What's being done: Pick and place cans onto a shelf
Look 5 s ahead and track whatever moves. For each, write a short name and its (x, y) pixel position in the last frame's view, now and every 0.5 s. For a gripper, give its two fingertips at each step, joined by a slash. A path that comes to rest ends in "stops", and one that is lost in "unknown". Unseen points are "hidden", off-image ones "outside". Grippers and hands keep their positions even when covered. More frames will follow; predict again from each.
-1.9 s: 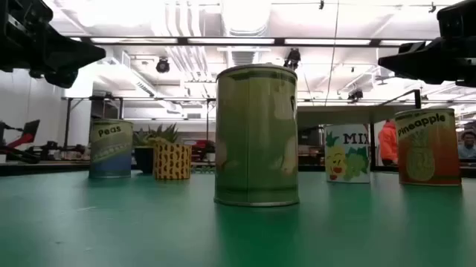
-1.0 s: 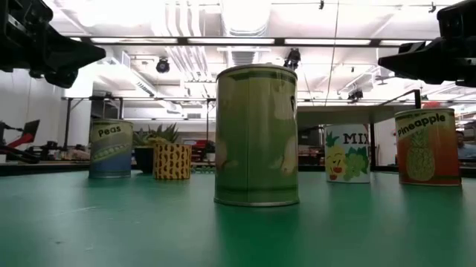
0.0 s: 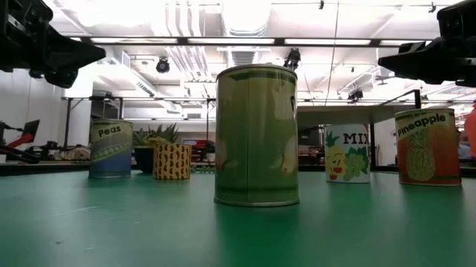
robot's left gripper: (103, 53)/(103, 53) (103, 53)/(103, 53) (103, 53)/(103, 53) (103, 53)/(103, 53) (103, 53)/(103, 53) (103, 53)/(103, 53) (103, 53)/(103, 53) (103, 42)/(103, 42) outside outside outside
robot's right gripper: (380, 78)/(380, 78) (380, 78)/(380, 78) (380, 78)/(380, 78) (380, 78)/(380, 78) (380, 78)/(380, 78) (380, 78)/(380, 78) (380, 78)/(380, 78) (377, 72)/(377, 72) (377, 38)/(377, 38) (378, 33)/(378, 33) outside

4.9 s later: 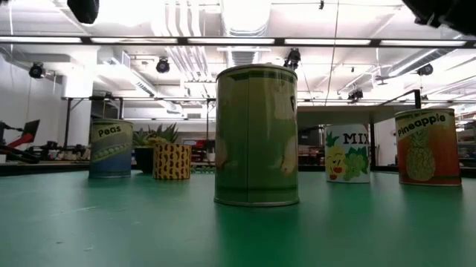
yellow patterned can: (172, 162) (172, 162) (172, 162) (172, 162) (172, 162) (171, 162) (170, 162) (170, 162) (176, 153) (221, 92) (265, 54)
robot's left gripper: outside (182, 9)/(182, 9) (156, 100)/(156, 100) (174, 128)/(174, 128) (179, 142)/(173, 145) (179, 146)/(171, 150) (179, 144)/(173, 150) (170, 154)/(163, 160) (171, 151)/(166, 155) (228, 54)/(230, 47) (254, 60)/(264, 53)

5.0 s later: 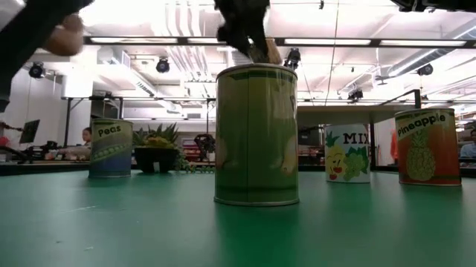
robot's left gripper: (254, 60)/(264, 53) (249, 89)/(259, 86) (251, 88)/(261, 85) (257, 75)/(264, 71) (266, 91)/(267, 91) (254, 97)/(254, 97) (258, 94)/(258, 94) (284, 62)/(284, 62) (279, 73)/(279, 73) (246, 102)/(246, 102) (241, 125)/(247, 123)
robot's right gripper: outside (357, 5)/(357, 5) stops

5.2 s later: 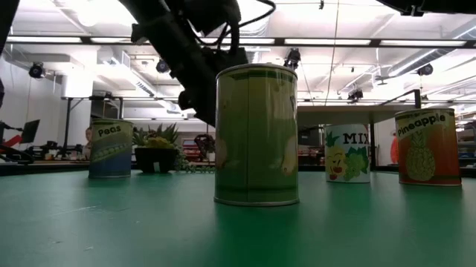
robot's left gripper: (235, 134)/(247, 134) (235, 147)/(255, 152) (238, 150)/(256, 156) (241, 148)/(255, 153) (269, 56)/(279, 51) (248, 69)/(261, 66) (240, 83)/(254, 81) (243, 85)/(257, 83) (243, 90)/(259, 89) (238, 75)/(245, 77) (235, 83)/(236, 84)

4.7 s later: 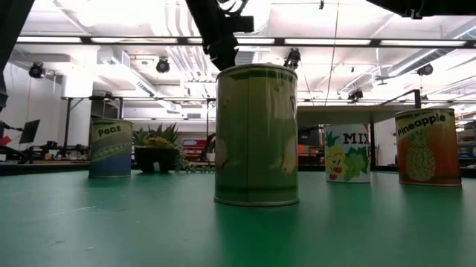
white mixed fruit can: (347, 154) (347, 154) (347, 154) (347, 154) (347, 154) (347, 154) (347, 154) (345, 153) (326, 123) (295, 58) (296, 71)
robot's left gripper: (233, 81)/(235, 84) (248, 67)/(248, 67) (223, 33)/(223, 33) (172, 18)/(172, 18) (162, 7)/(161, 7) (164, 11)/(164, 11) (169, 15)/(169, 14) stops
robot's right gripper: (356, 11)/(356, 11) (356, 11)/(356, 11) outside (316, 38)/(315, 38) (342, 108)/(342, 108) (341, 109)/(341, 112) (352, 124)/(349, 125) (348, 155)/(346, 149) (328, 128)/(330, 130) (294, 53)/(301, 62) (301, 71)/(304, 74)

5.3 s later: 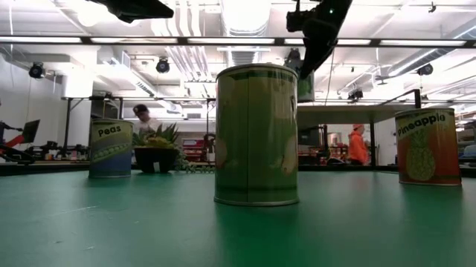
white mixed fruit can: (297, 79) (293, 85) stops
blue and green peas can: (111, 148) (111, 148) (111, 148) (111, 148) (111, 148) (111, 148) (111, 148) (111, 148) (111, 148) (112, 148) (121, 135)
robot's left gripper: (172, 14)/(172, 14) (172, 14)/(172, 14) (172, 14)/(172, 14) (172, 14)/(172, 14) (168, 27)/(168, 27) (121, 86)/(121, 86) (116, 112)/(117, 112) (109, 114)/(123, 114) (108, 118)/(125, 118) (105, 133)/(123, 135) (111, 127)/(128, 127)
robot's right gripper: (301, 80)/(303, 81) (295, 85)/(298, 86) (290, 67)/(294, 70) (300, 23)/(301, 35) outside/(279, 4) outside outside stops

